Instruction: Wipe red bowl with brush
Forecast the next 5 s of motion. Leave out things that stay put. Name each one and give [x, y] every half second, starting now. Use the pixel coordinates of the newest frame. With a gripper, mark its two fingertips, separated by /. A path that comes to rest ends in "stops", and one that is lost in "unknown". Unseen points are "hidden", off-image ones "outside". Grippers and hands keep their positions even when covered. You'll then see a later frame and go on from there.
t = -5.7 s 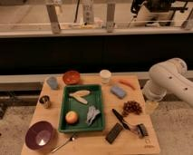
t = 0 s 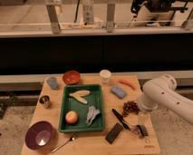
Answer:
dark rectangular block: [114, 133] [114, 134] [114, 134] [114, 135] [113, 135] [113, 136] [113, 136] [113, 137] [113, 137] stops
robot's right gripper: [141, 122]/[136, 100] [139, 125]/[134, 103] [138, 129]/[133, 107] [137, 131]/[131, 110] [137, 134]/[131, 112] [136, 136]/[130, 114] [136, 137]/[129, 115] [134, 135]/[129, 117] [135, 135]/[129, 117] [133, 127]/[131, 121] [133, 123]/[133, 121]

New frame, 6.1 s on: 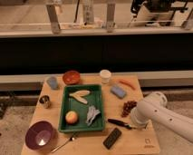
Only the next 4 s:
robot's right gripper: [133, 128]/[128, 116] [134, 133]/[125, 112] [132, 133]/[124, 112] [131, 134]/[123, 114] [131, 134]/[124, 115] [129, 128]/[126, 120] [129, 125]/[129, 123] [129, 125]/[129, 124] [132, 123]/[131, 122]

